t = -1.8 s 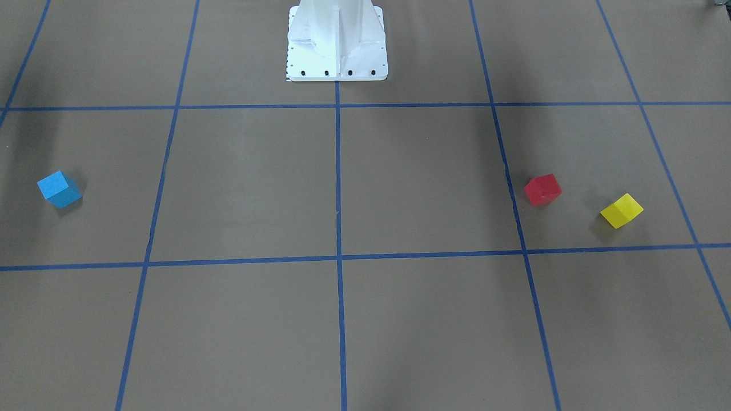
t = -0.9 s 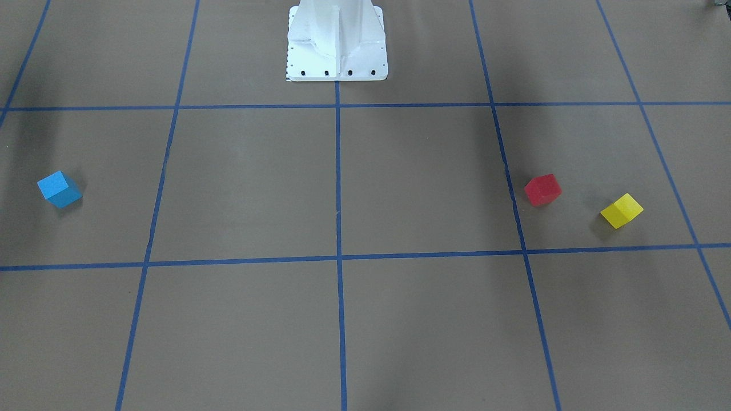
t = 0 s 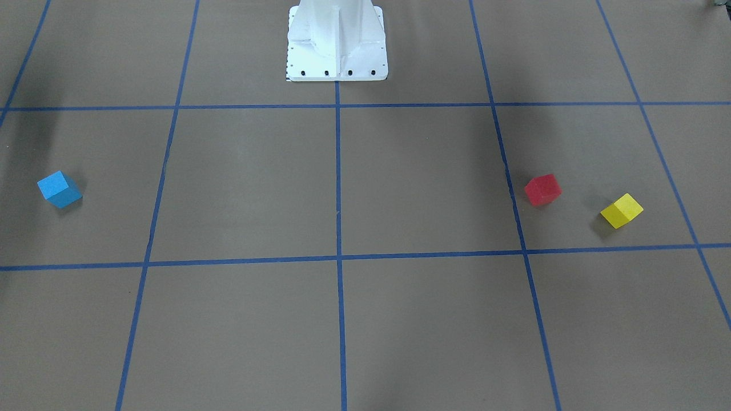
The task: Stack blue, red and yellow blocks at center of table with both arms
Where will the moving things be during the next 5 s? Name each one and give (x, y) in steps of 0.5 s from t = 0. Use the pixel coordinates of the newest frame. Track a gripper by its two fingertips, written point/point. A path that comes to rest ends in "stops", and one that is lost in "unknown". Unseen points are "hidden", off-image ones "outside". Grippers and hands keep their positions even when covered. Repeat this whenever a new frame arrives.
blue block: (59, 190) (59, 190) (59, 190) (59, 190) (59, 190) (63, 192) (90, 206) (195, 218) (288, 224) (325, 208) (342, 201)
robot's right gripper: outside outside (40, 166)/(1, 190) (56, 174)/(16, 195) (69, 179)/(29, 197) (75, 183)/(45, 197) (99, 202)/(76, 213) (198, 221)/(175, 229) (305, 223)/(281, 225) (349, 203)/(326, 204) (352, 201)/(329, 202)

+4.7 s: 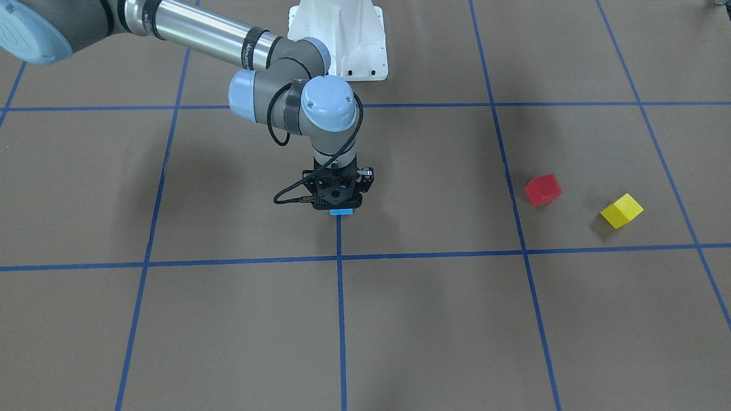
red block: (543, 190) (543, 190) (543, 190) (543, 190) (543, 190) (543, 190) (543, 190) (543, 190) (543, 190) (536, 186) (518, 175)
robot's left gripper: outside outside outside outside (719, 181)/(672, 155) (657, 187)/(614, 174) (595, 186)/(557, 185) (568, 183)/(532, 185) (563, 190)/(527, 193) (552, 195)/(526, 195) (535, 179)/(512, 179)
robot's right gripper: (351, 200)/(329, 201) (354, 201)/(328, 203) (348, 215)/(304, 218) (224, 262)/(171, 274) (9, 270)/outside outside outside outside stops

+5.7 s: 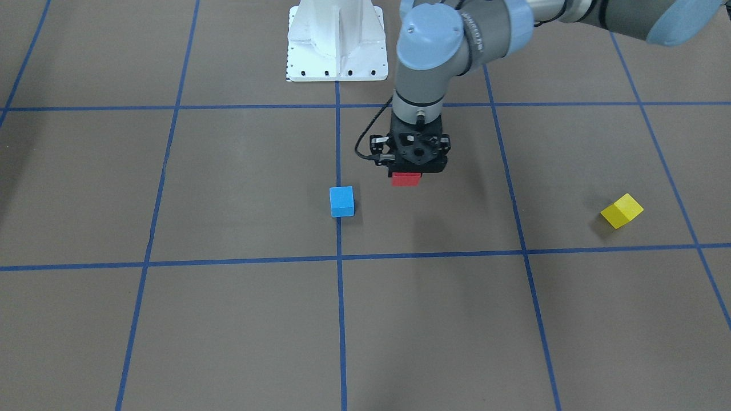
red block: (405, 172) (356, 184) (348, 186) (344, 187) stops
robot's left gripper: (419, 176)/(394, 176) (367, 189)/(341, 189) (355, 197)/(330, 197) (354, 195)/(330, 195) (353, 194)/(328, 194) (354, 195)/(330, 195) (354, 196)/(330, 195) (357, 195)/(328, 195) (364, 195)/(322, 194) (449, 194)/(404, 186) (609, 202)/(563, 183)

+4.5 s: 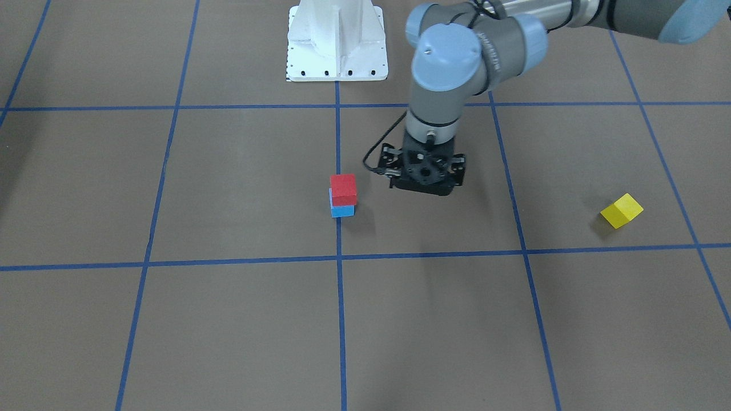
yellow block: (621, 210) (621, 210) (621, 210) (621, 210) (621, 210) (621, 210) (618, 209) (576, 206) (521, 200) (408, 182) (370, 172)
robot's left gripper: (436, 195)/(391, 188) (597, 202)/(550, 184) (667, 206)/(627, 181) (670, 218)/(632, 193) (659, 218)/(621, 194) (642, 220)/(608, 196) (630, 218)/(608, 202) (596, 206)/(577, 192) (532, 206)/(509, 197) (415, 180)/(390, 177) (356, 162)/(330, 161)

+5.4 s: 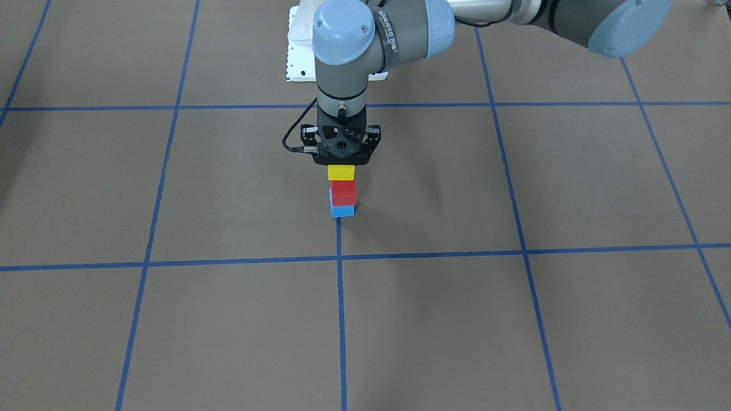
robot's left gripper: (353, 165)/(328, 165) (356, 170)/(331, 170) (353, 173)/(328, 174) (351, 177)/(322, 178) (354, 177)/(323, 178) (360, 170)/(315, 169) (434, 154)/(384, 147) (627, 160)/(574, 145) outside/(720, 130) outside outside

